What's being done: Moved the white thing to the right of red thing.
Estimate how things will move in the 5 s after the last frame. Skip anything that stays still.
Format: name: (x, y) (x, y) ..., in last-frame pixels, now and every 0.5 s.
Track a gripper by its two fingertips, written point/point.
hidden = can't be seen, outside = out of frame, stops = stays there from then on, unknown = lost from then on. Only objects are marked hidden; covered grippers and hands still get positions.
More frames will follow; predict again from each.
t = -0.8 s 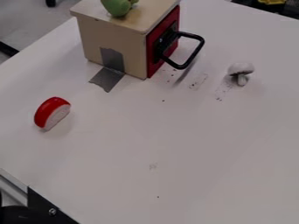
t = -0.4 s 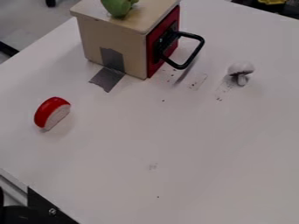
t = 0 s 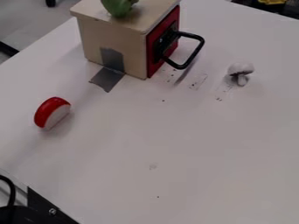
white mushroom: (241, 72) (241, 72) (241, 72) (241, 72) (241, 72) (238, 73) (223, 65) (181, 67) (132, 98) (105, 136) (101, 152)
black robot gripper: outside outside (220, 38)/(249, 50) (225, 58)/(253, 72) (223, 70)/(251, 83) (221, 75)/(247, 87) (208, 70)/(233, 79) (167, 74)/(192, 84) (120, 106)/(145, 118) (92, 142)/(119, 155) (85, 156)/(116, 170)

